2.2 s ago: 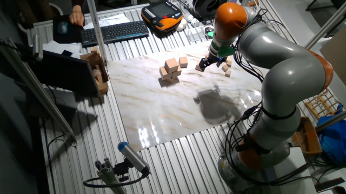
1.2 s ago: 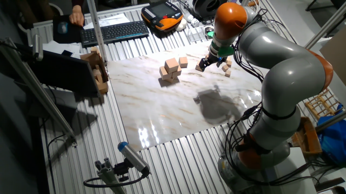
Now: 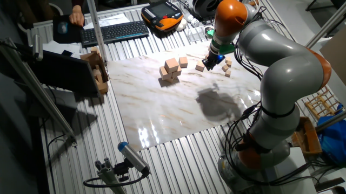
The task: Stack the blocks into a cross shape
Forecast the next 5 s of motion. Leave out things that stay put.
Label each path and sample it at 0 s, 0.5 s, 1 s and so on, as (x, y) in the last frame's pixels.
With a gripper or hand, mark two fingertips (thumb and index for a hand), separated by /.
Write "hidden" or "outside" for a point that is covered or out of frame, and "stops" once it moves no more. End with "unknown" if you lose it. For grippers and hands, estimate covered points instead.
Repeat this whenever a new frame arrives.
gripper: (207, 70)/(210, 69) (209, 69)/(209, 69) (209, 69)/(209, 69) (210, 70)/(210, 70) (209, 70)/(209, 70) (209, 66)/(209, 66) (209, 66)/(209, 66) (208, 66)/(208, 66) (209, 60)/(209, 60) stops

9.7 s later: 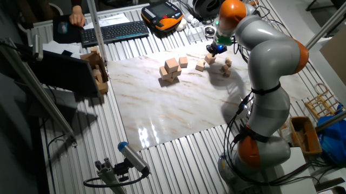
wooden cube: hidden hidden (213, 48) (215, 52) (220, 57) (221, 59) stops
human hand: (84, 24)/(82, 27) outside outside outside (195, 29)/(201, 33) (153, 24)/(156, 29) (84, 17)/(81, 22) (82, 22)/(78, 27) stops

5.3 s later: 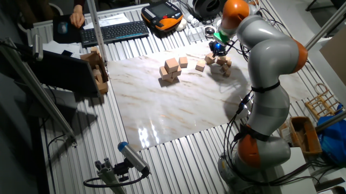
human hand: (83, 23)/(79, 28) (83, 23)/(79, 28) (84, 23)/(79, 28) (84, 23)/(79, 28) (84, 23)/(79, 28) (85, 21)/(80, 26) (88, 13)/(84, 17) outside outside outside outside
gripper: (212, 56)/(213, 57) (210, 54)/(214, 58) (210, 53)/(214, 58) (210, 54)/(214, 59) (209, 52)/(215, 59) stops

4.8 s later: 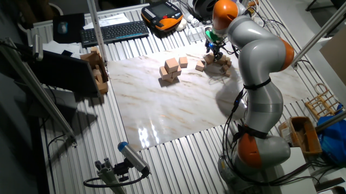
gripper: (207, 53)/(213, 61) (206, 52)/(214, 61) (206, 52)/(214, 61) (207, 54)/(214, 63) (208, 57)/(212, 62) (210, 54)/(213, 60) (212, 54)/(215, 60) (214, 56)/(216, 62) stops

